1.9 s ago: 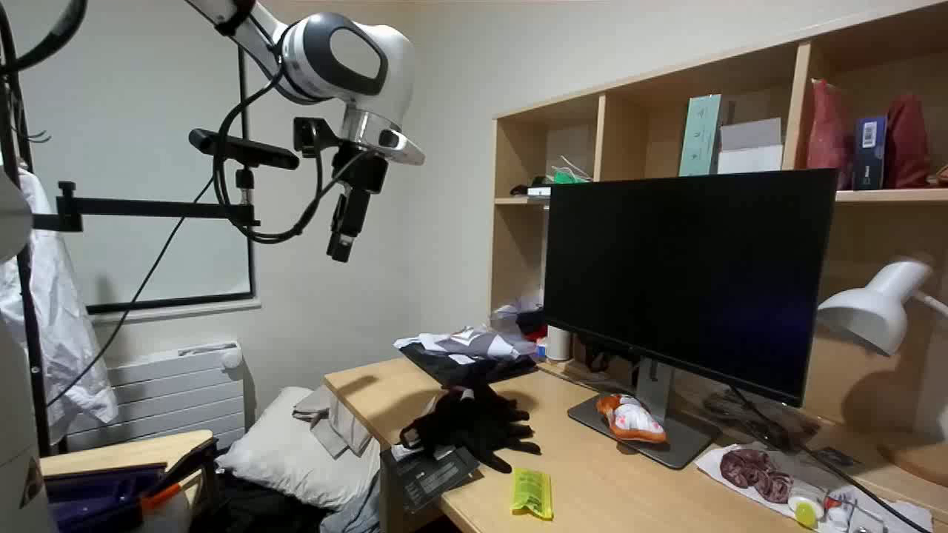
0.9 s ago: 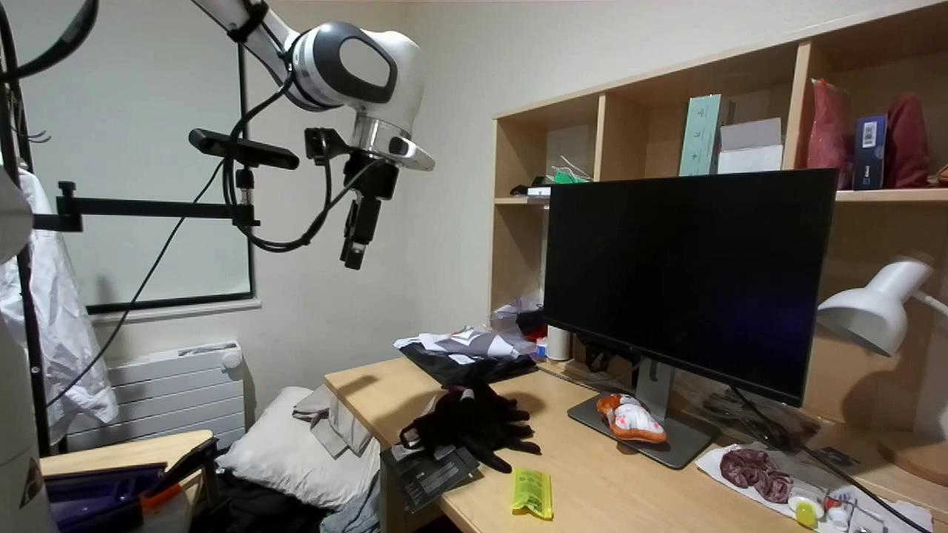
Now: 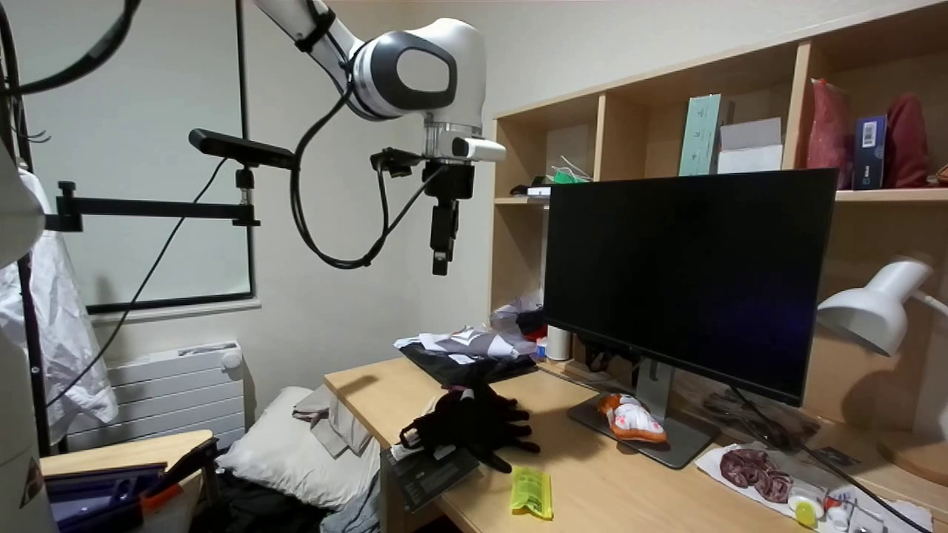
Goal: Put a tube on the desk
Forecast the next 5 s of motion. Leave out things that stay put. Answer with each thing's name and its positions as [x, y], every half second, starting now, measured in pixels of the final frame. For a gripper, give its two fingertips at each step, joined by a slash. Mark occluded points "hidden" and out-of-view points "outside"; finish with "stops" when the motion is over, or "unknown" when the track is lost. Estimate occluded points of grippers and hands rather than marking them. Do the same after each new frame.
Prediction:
gripper: [440, 274]/[446, 262] [442, 273]/[450, 261] [478, 280]/[497, 260] [532, 324]/[566, 295] [589, 401]/[636, 368] [580, 473]/[635, 443] [572, 508]/[629, 476] [572, 514]/[630, 481] outside outside outside

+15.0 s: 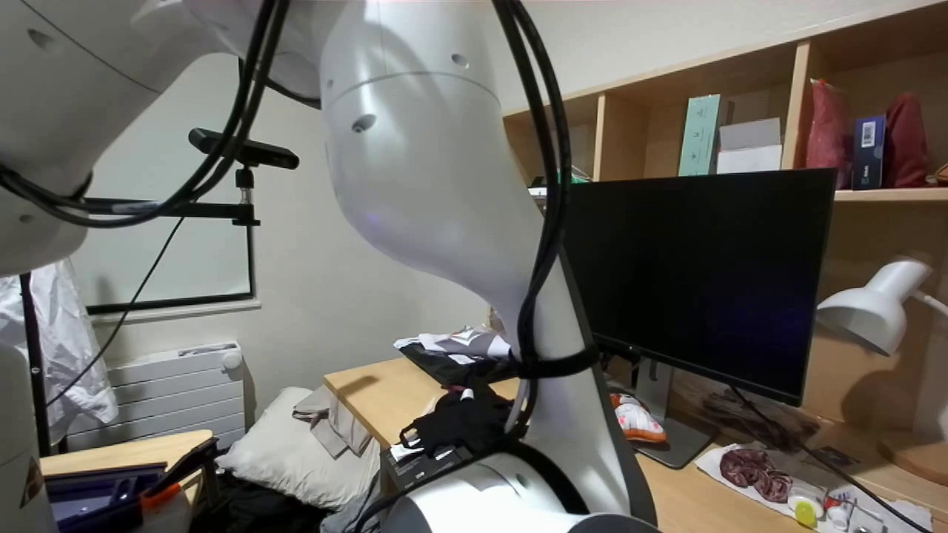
gripper: outside outside outside outside outside outside outside outside outside outside [569, 513]/[574, 508]

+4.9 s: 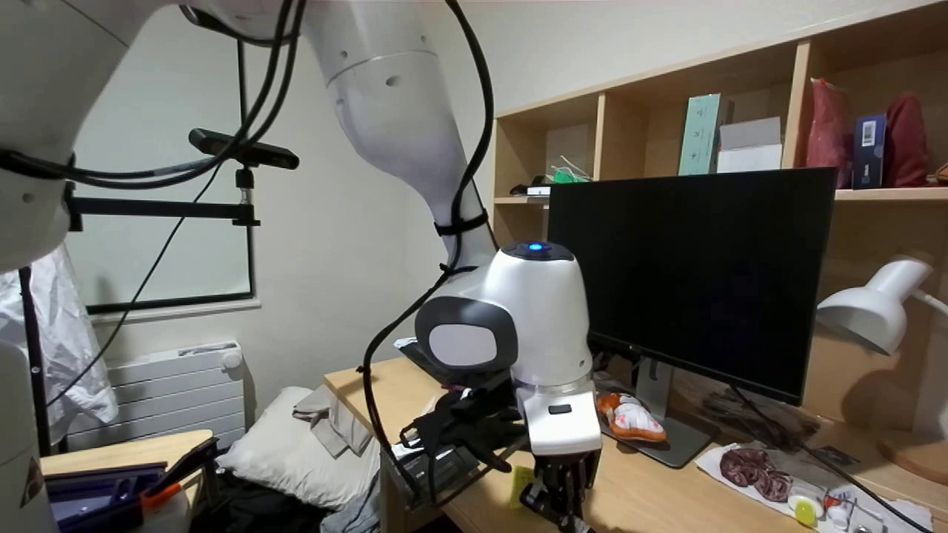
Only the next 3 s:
white tube with purple cap: [576, 524] [581, 496] [582, 495] [582, 501] stops
gripper: [567, 531]/[573, 525] [574, 492]/[579, 488] [568, 499]/[573, 496] [572, 491]/[592, 481] [559, 463]/[595, 440] [533, 490]/[572, 457] outside/[554, 520]

